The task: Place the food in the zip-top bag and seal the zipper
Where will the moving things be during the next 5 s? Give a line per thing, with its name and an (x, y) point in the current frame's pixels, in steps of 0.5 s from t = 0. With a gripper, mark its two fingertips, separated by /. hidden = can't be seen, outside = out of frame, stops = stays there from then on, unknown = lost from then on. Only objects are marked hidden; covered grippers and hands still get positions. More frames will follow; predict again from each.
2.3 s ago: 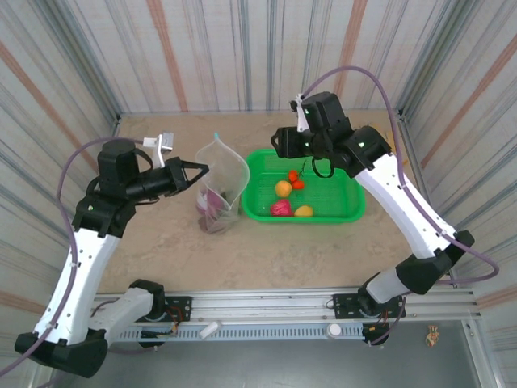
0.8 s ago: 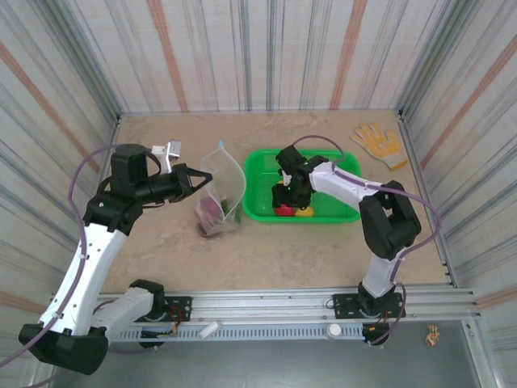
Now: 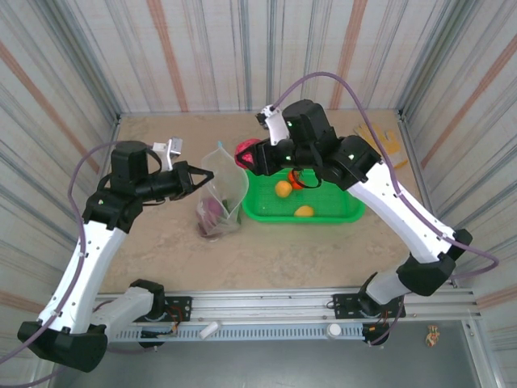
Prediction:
pink-red fruit: (248, 153) (234, 172) (226, 184) hidden (227, 217) (226, 220) (229, 216) (233, 210) stops
dark maroon fruit: (209, 230) (207, 226) (208, 224) (211, 225) (209, 229) (208, 230) (212, 227) (219, 224) stops
green vegetable: (225, 208) hidden hidden hidden (224, 202) (225, 203) (224, 199) (225, 194) stops
robot's left gripper: (212, 176)/(212, 175) (210, 171)/(211, 171) (209, 170)/(209, 170) (208, 169)/(209, 169) (207, 172)/(207, 171) (207, 172)/(207, 172) (200, 173)/(200, 173) (198, 177)/(198, 177) (201, 172)/(202, 172) (204, 169)/(204, 169) (205, 169)/(205, 168)
robot's right gripper: (240, 158)/(257, 151) (214, 183)/(230, 175) (222, 180)/(241, 170) (226, 178)/(254, 163) (226, 169)/(249, 157) (233, 167)/(249, 161) (229, 157)/(229, 157) (233, 153)/(236, 152) (232, 152)/(245, 146) (286, 169)/(301, 168) (277, 183)/(293, 182)

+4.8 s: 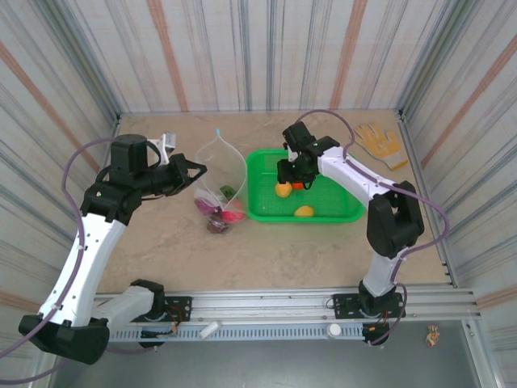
round orange fruit: (283, 188) (283, 188) (283, 186) (269, 151) (223, 152) (224, 171) (231, 194) (223, 189) (216, 184) (215, 187) (215, 189)
robot's right gripper: (279, 179)/(295, 178) (275, 187)/(291, 186) (276, 184)/(289, 184) (268, 144)/(282, 142) (212, 160)/(225, 152) (216, 170)/(232, 160) (215, 171)/(233, 159) (214, 166)/(231, 155) (273, 158)/(293, 153) (293, 205)/(319, 204) (295, 210)/(315, 212)

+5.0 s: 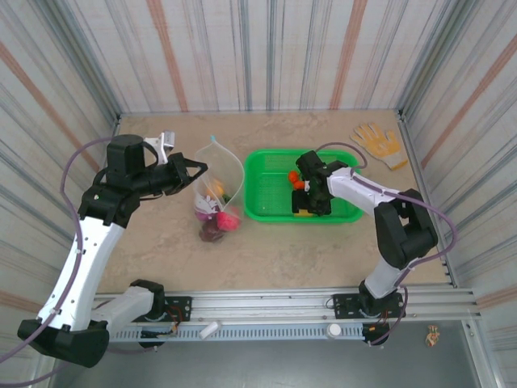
yellow oval fruit: (304, 212) (299, 191) (285, 179) (258, 181) (230, 182) (220, 186) (223, 190) stops
robot's right gripper: (295, 211)/(315, 212) (297, 207)/(313, 208) (273, 159)/(289, 158) (218, 163)/(234, 156) (213, 183)/(229, 173) (211, 181)/(233, 168) (212, 176)/(232, 165) (268, 144)/(286, 142) (297, 166)/(311, 170) (291, 178)/(307, 182) (291, 185)/(304, 188)

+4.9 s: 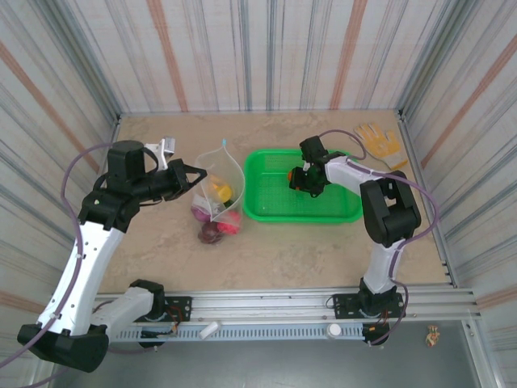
pink-red fruit: (229, 222) (229, 222) (229, 222) (229, 222) (229, 223) (230, 223) (230, 224) (230, 224) (230, 225) (232, 219) (232, 211)
yellow oval fruit: (224, 192) (224, 192) (224, 192) (224, 192) (224, 192) (224, 192) hidden hidden (225, 192) (221, 188) (215, 183)
red tomatoes on a stem: (296, 179) (296, 179) (298, 178) (293, 171) (261, 168) (226, 173) (230, 196) (231, 202) (233, 205) (229, 199) (224, 192)
dark maroon fruit: (210, 233) (210, 233) (210, 233) (210, 233) (210, 233) (210, 233) (210, 233) (210, 233) (210, 233) (215, 231) (220, 226)
robot's left gripper: (205, 174)/(205, 174) (205, 174)/(205, 174) (205, 174)/(205, 174) (205, 175)/(206, 175) (206, 175)/(206, 175) (207, 175)/(207, 175) (209, 177)/(209, 177) (209, 177)/(209, 177) (209, 177)/(210, 177) (211, 178)/(211, 178) (194, 170)/(206, 168)
robot's right gripper: (290, 185)/(305, 189) (290, 184)/(305, 187) (294, 184)/(304, 187) (292, 179)/(302, 181) (262, 156)/(272, 153) (229, 186)/(240, 179) (223, 191)/(237, 183) (224, 195)/(242, 183) (243, 162)/(261, 155) (230, 161)/(239, 158) (217, 142)/(217, 142)

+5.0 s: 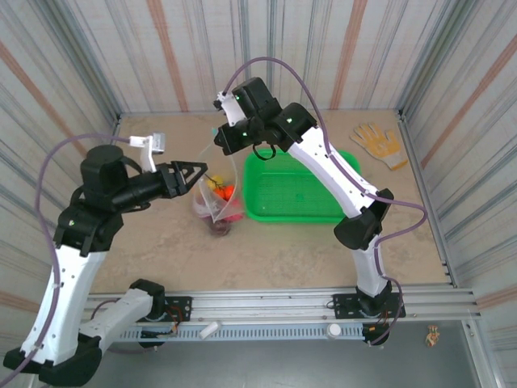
clear zip-top bag: (218, 188) (209, 189) (216, 184) (222, 203) (228, 218) (227, 218) (230, 221) (235, 224) stops
pink-red fruit: (232, 211) (228, 202) (222, 191) (224, 198) (225, 204) (222, 203) (225, 207) (228, 212) stops
round orange fruit: (204, 186) (203, 181) (177, 200) (198, 227) (215, 250) (213, 249) (218, 253) (224, 258) (222, 258) (220, 257) (217, 256)
yellow oval fruit: (215, 183) (214, 179) (187, 184) (199, 212) (209, 234) (207, 233) (211, 238) (216, 243) (215, 242) stops
red tomatoes on a stem: (224, 192) (218, 189) (212, 193) (225, 205) (234, 215) (233, 215) (235, 219) (238, 222) stops
purple onion: (204, 209) (206, 199) (194, 213) (215, 226) (232, 238) (231, 238) (234, 241) (238, 243) stops
robot's left gripper: (194, 169)/(206, 167) (170, 153)/(188, 154) (163, 153)/(183, 155) (208, 184)/(222, 197) (216, 191)/(222, 199) (218, 191)/(218, 191) (220, 192)/(220, 193) (223, 201)/(223, 201) stops
robot's right gripper: (217, 142)/(217, 142) (206, 151)/(206, 151) (206, 139)/(206, 139) (218, 184)/(218, 184) (224, 191)/(224, 191) (221, 188)/(221, 188) (226, 186)/(226, 185) (234, 185)/(232, 179) (227, 198)/(222, 184) (224, 202)/(220, 192) (223, 201)/(222, 200)

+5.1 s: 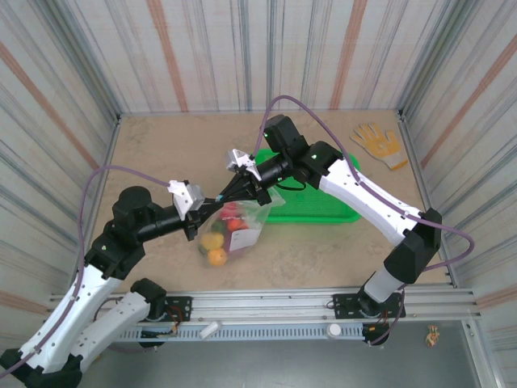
clear zip-top bag: (234, 226) (234, 226) (233, 225) (232, 223) (231, 221) (229, 220) (227, 217) (229, 220) (233, 228) stops
pink-red fruit: (230, 211) (230, 211) (228, 210) (227, 209) (230, 208) (231, 210) (230, 209) (234, 213) (240, 220) (234, 225) (237, 225)
round orange fruit: (217, 256) (217, 256) (214, 255) (212, 252) (204, 251) (203, 251) (202, 251) (202, 253) (203, 256) (190, 249) (196, 253)
yellow oval fruit: (212, 241) (212, 241) (211, 239) (209, 237) (205, 234) (204, 234) (202, 234) (203, 235) (207, 238) (198, 234) (203, 237)
red tomatoes on a stem: (238, 226) (238, 226) (236, 225) (236, 223) (236, 230) (238, 233) (238, 231) (239, 235) (243, 243) (230, 245) (236, 245)
purple onion: (235, 245) (235, 245) (234, 245) (232, 244) (225, 248) (225, 250) (223, 249) (224, 252) (225, 257) (210, 256) (217, 258)
dark maroon fruit: hidden hidden hidden hidden hidden (244, 236) (243, 234) (245, 238) (248, 246) hidden (246, 251)
robot's left gripper: (221, 202)/(222, 204) (222, 202)/(222, 202) (217, 201)/(217, 201) (213, 198)/(213, 198) (200, 193)/(200, 193) (192, 190)/(192, 190) (187, 190)/(188, 191) (193, 191)/(193, 191) (202, 196)/(202, 196) (207, 195)/(207, 195) (208, 196)/(208, 197)
robot's right gripper: (223, 200)/(222, 200) (222, 201)/(222, 200) (223, 200)/(223, 199) (226, 196)/(225, 195) (231, 192)/(230, 192) (243, 190)/(243, 189) (256, 185)/(256, 185) (251, 194)/(253, 181) (239, 200)/(238, 184) (255, 197)/(256, 183) (246, 212)/(247, 199)

